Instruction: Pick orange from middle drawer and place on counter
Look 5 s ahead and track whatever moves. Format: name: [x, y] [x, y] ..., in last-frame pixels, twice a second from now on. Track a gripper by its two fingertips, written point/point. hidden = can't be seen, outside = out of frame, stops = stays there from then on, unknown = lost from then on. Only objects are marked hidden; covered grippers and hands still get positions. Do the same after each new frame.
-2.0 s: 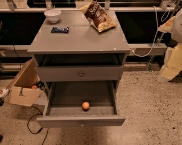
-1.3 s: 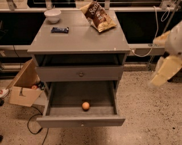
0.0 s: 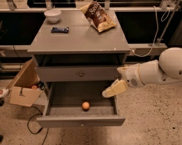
robot gripper with yellow fingers: [104, 95]/[117, 69] [102, 102]/[115, 78] [99, 107]/[113, 84] [97, 109]/[110, 87] [96, 110]/[109, 88] [92, 112]/[101, 90] [86, 112]/[93, 91] [84, 111]/[92, 91] [82, 110]/[91, 91] [81, 110]/[89, 94] [81, 110]/[86, 98]

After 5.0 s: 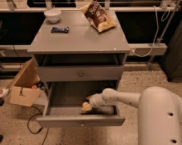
orange: [86, 106] [86, 105] [91, 100] [97, 91] [103, 84] [104, 81] [105, 77] [108, 65] [110, 49] [110, 37] [108, 37]
robot gripper with yellow fingers: [81, 110]/[86, 98] [83, 109]/[86, 101] [87, 103]/[90, 95] [94, 95]/[95, 87] [100, 88]/[101, 80] [101, 85]/[101, 76] [102, 82]/[102, 72] [105, 70]/[105, 60] [106, 55]/[107, 44] [106, 43]/[108, 33] [104, 42]/[106, 32]

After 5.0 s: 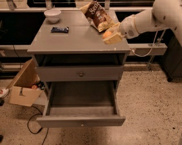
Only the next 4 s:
orange: [108, 37] [104, 34] [102, 33] [101, 35] [101, 36] stops
robot gripper with yellow fingers: [104, 42]/[106, 32] [99, 38]/[102, 30] [97, 36]/[100, 28] [97, 36]/[100, 26] [96, 36]/[100, 25] [96, 36]/[100, 25] [95, 37]/[100, 25] [96, 36]/[100, 25] [97, 36]/[101, 24]

